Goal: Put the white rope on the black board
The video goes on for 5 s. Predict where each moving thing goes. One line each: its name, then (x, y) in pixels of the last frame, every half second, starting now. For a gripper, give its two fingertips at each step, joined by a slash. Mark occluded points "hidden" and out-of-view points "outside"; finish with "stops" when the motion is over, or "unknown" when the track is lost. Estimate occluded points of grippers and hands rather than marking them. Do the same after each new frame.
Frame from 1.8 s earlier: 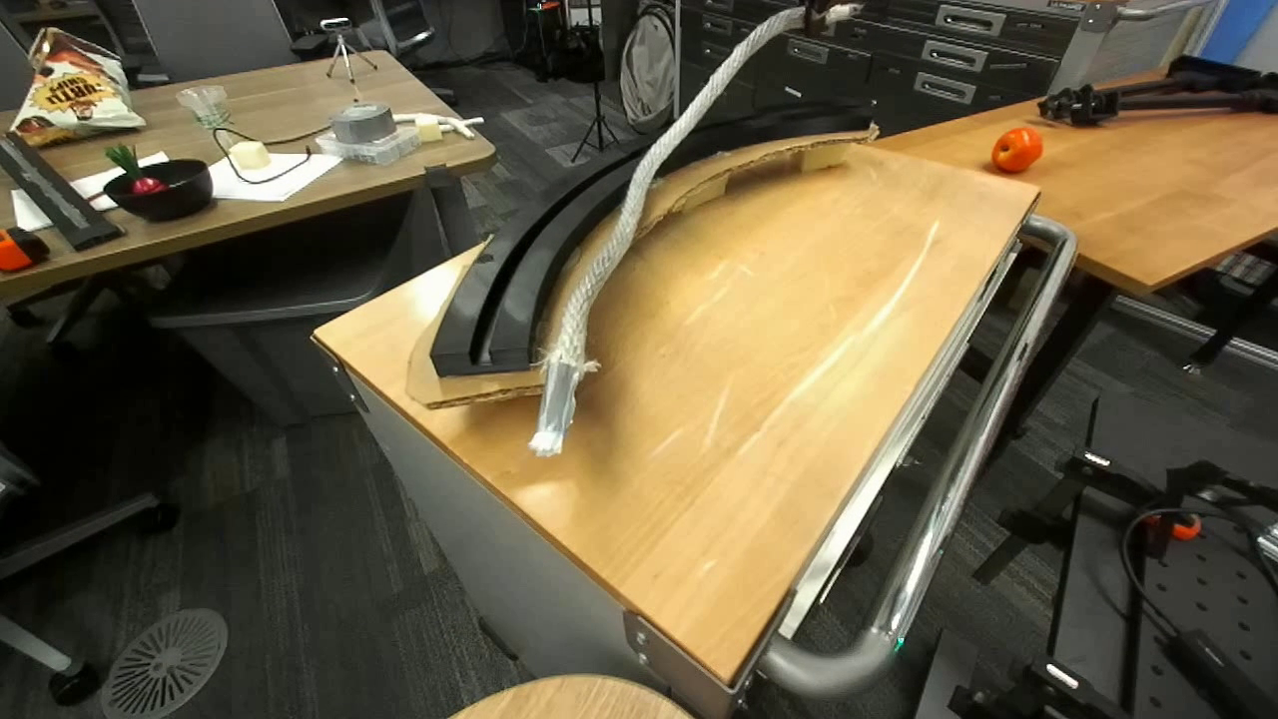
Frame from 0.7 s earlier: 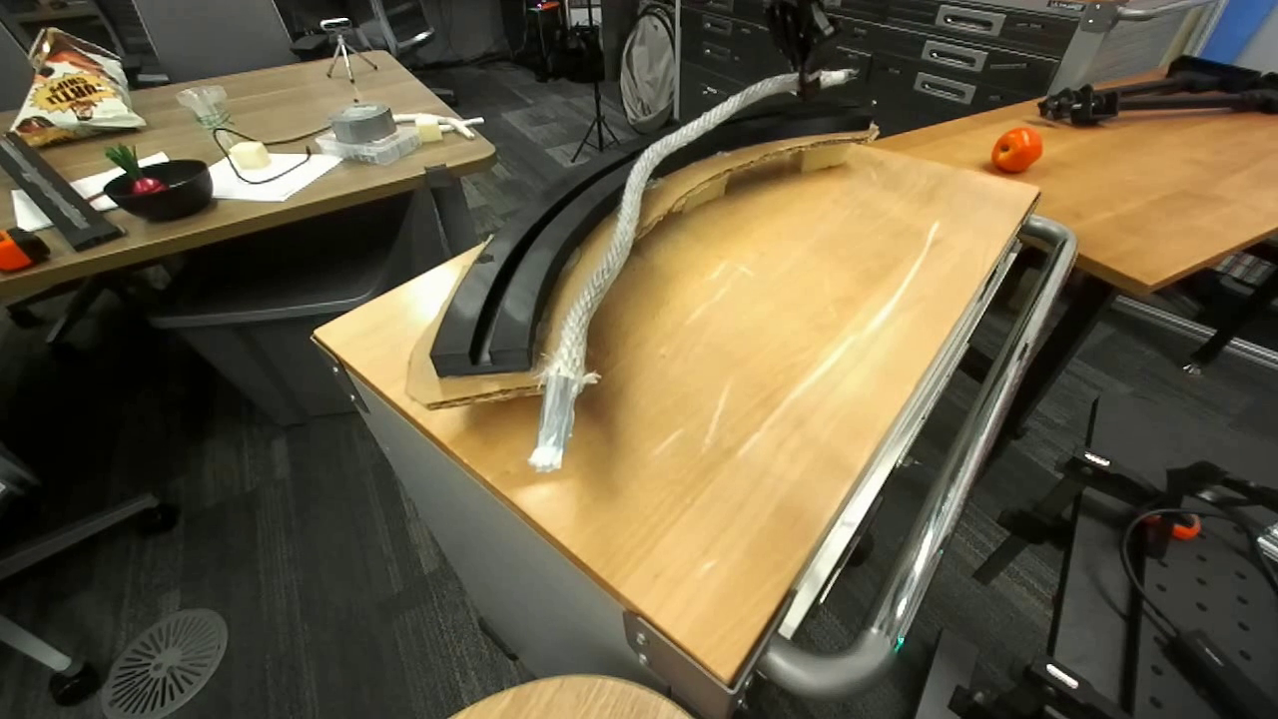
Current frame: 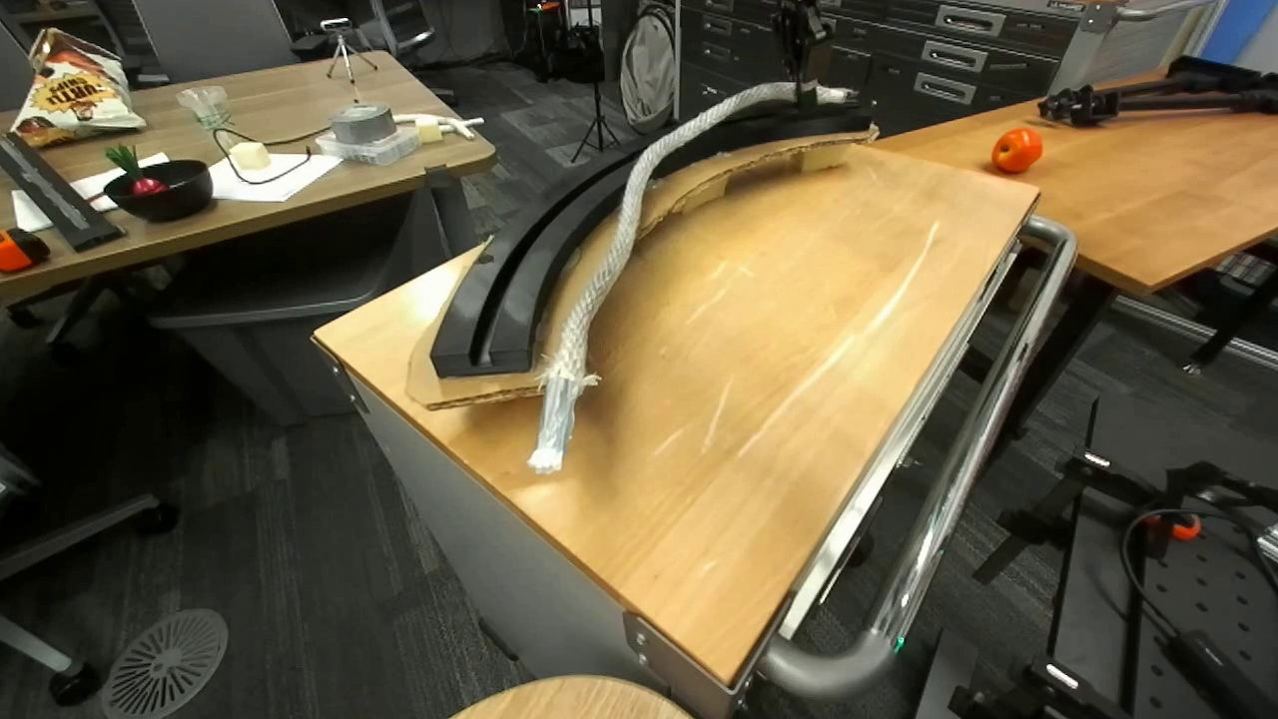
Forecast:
white rope: (629, 214) (641, 214) (645, 224) (645, 224) (645, 224) (645, 224) (645, 224) (645, 227) (648, 228) (665, 228) (669, 225)
gripper: (804, 108)/(807, 111) (801, 107)/(803, 110) (803, 107)/(806, 111) (800, 95)/(814, 110) (812, 83)/(823, 95) (817, 92)/(819, 94) (811, 89)/(825, 101) (813, 106)/(814, 107) (816, 106)/(817, 107) (831, 107)/(833, 108) (816, 94)/(824, 101)

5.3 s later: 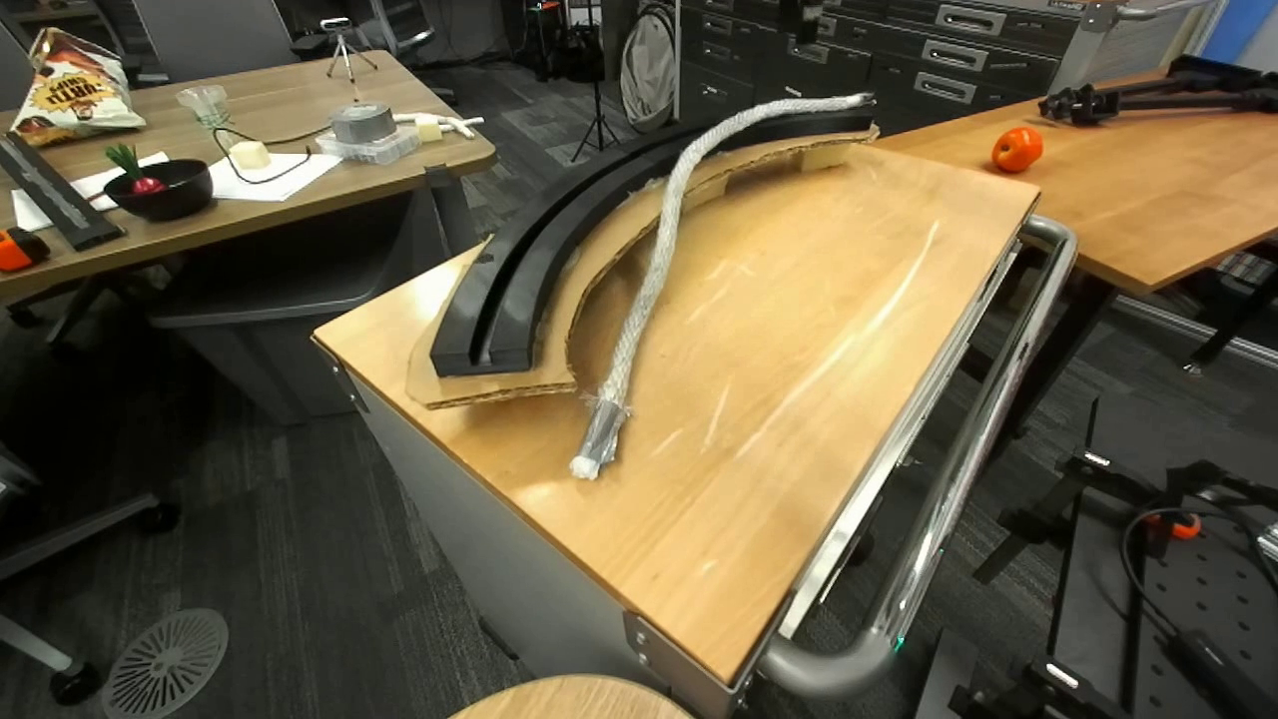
gripper: (788, 34)/(807, 44) outside outside outside/(804, 14) (746, 111)/(843, 129) (748, 150)/(850, 173) (714, 210)/(819, 226) (647, 296)/(749, 300) (651, 360)/(690, 358) (660, 365)/(672, 364) (618, 350)/(655, 350)

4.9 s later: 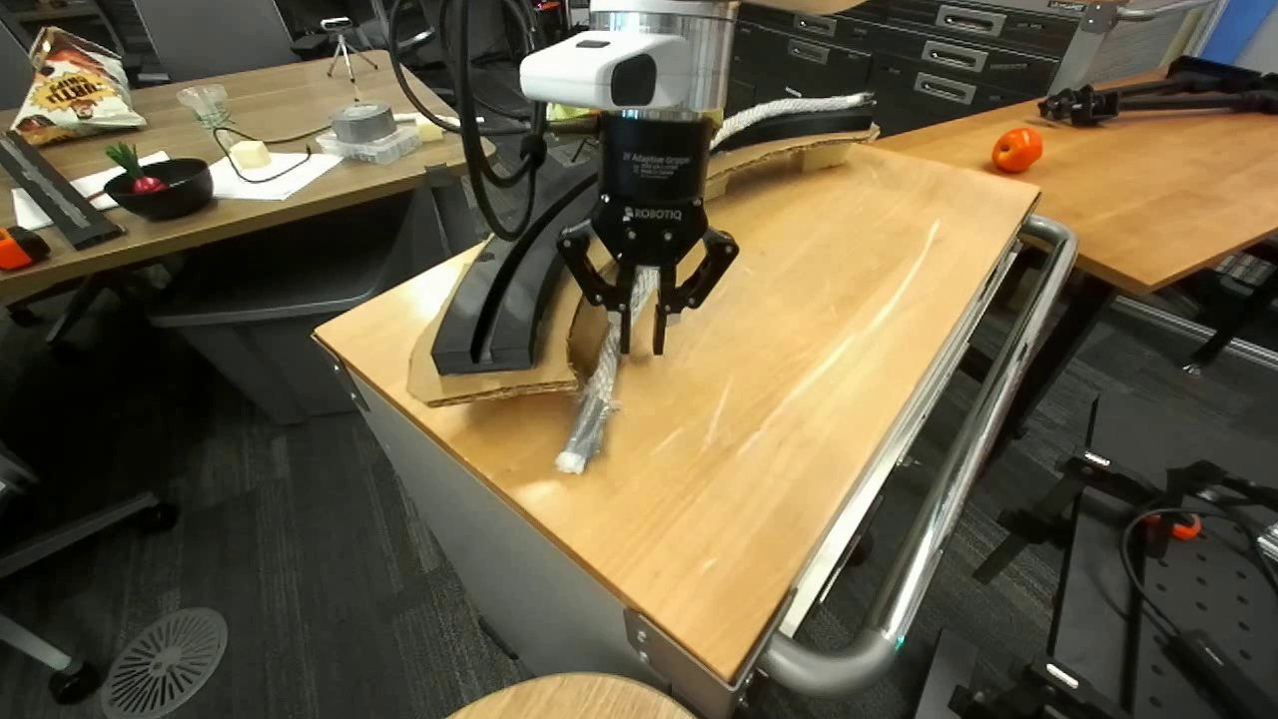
white rope: (667, 222) (665, 218) (662, 214) (661, 212) (659, 212) (658, 212) (656, 212) (656, 213) (665, 208) (678, 185) (682, 168)
gripper: (628, 353)/(656, 353) (600, 349)/(633, 350) (589, 345)/(605, 346) (571, 342)/(597, 346) (567, 340)/(596, 347) (568, 345)/(608, 354) (576, 353)/(620, 357) (606, 361)/(618, 361) (598, 315)/(609, 316) (580, 185)/(591, 190) (558, 105)/(569, 110)

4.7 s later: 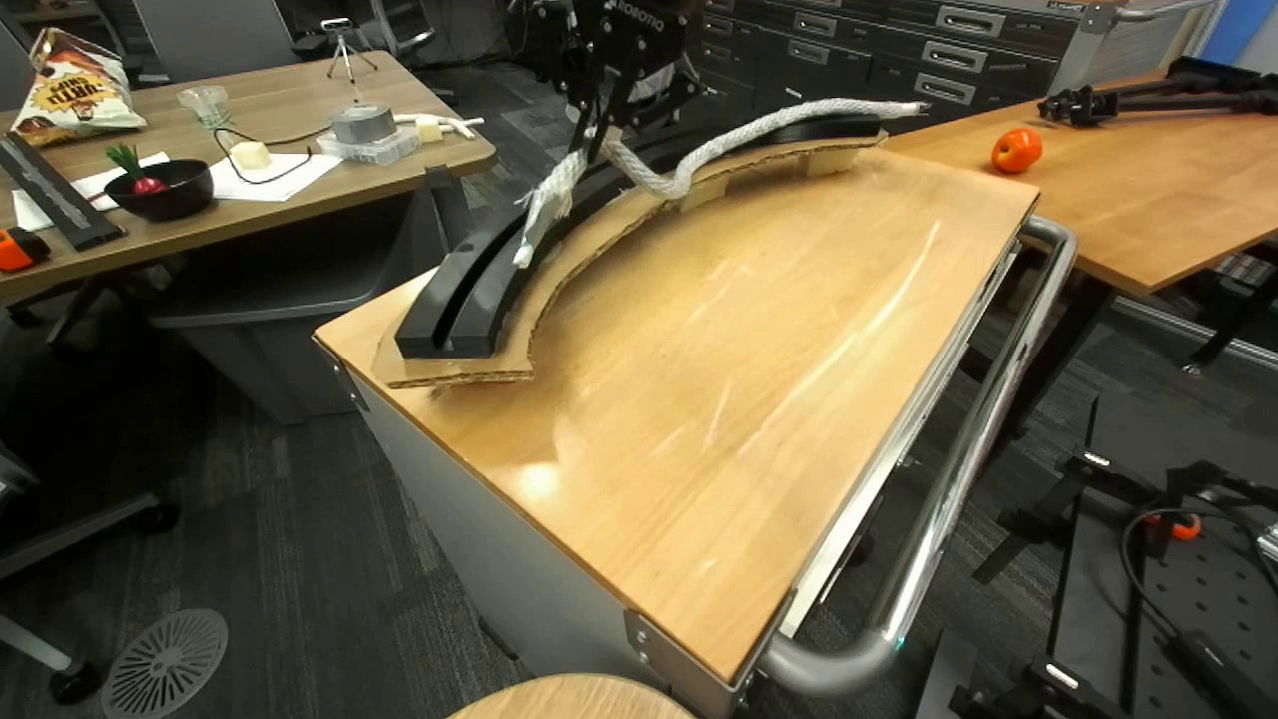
white rope: (683, 178) (681, 164) (676, 148) (652, 118) (655, 120) (665, 130) (671, 133) (660, 137) (649, 141) (639, 146) (631, 150)
gripper: (576, 156)/(587, 161) (550, 90)/(562, 95) (534, 109)/(546, 110) (483, 21)/(496, 22) (528, 16)/(541, 16) (528, 46)/(540, 45) (538, 45)/(550, 43) (520, 68)/(532, 67) (498, 100)/(511, 98) (467, 118)/(480, 118) (507, 148)/(520, 148)

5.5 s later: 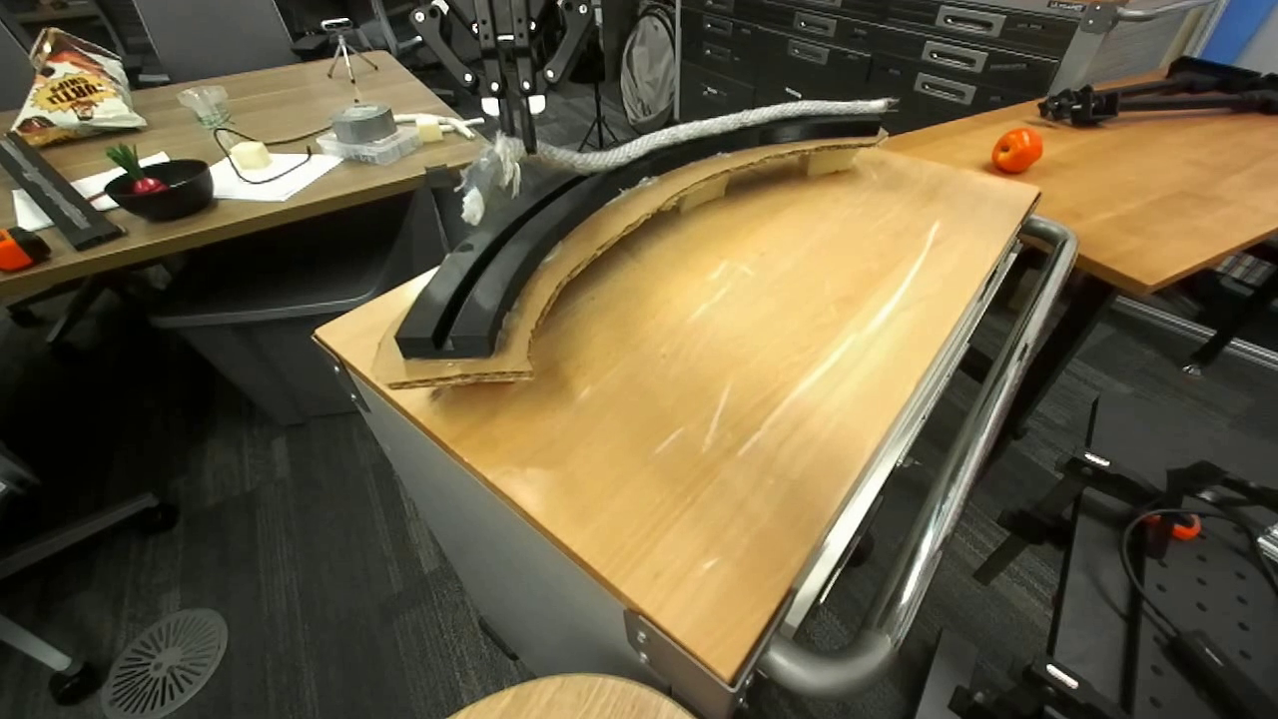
gripper: (519, 158)/(532, 157) (536, 188)/(547, 185) (533, 210)/(544, 207) (526, 197)/(538, 195) (543, 213)/(554, 211) (516, 220)/(527, 219) (518, 236)/(529, 233) stops

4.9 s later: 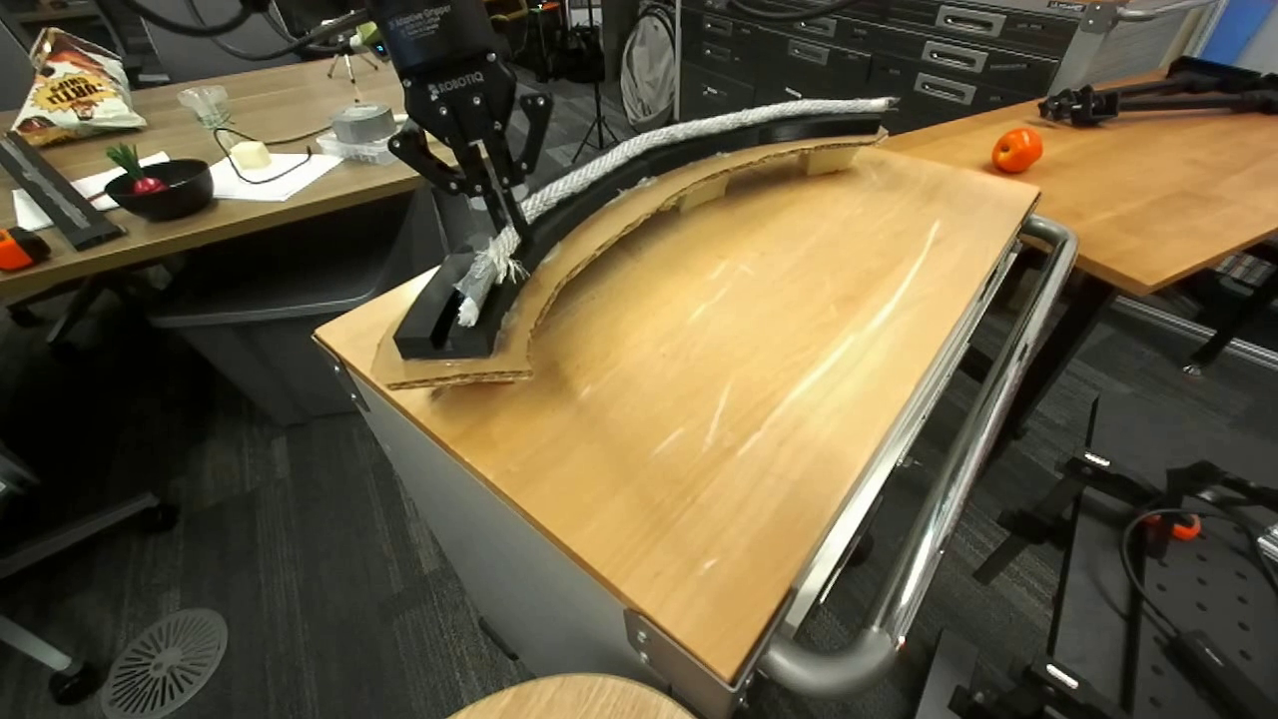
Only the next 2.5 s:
gripper: (512, 237)/(523, 234) (498, 241)/(509, 239) (486, 227)/(524, 220) (479, 86)/(582, 72) outside outside

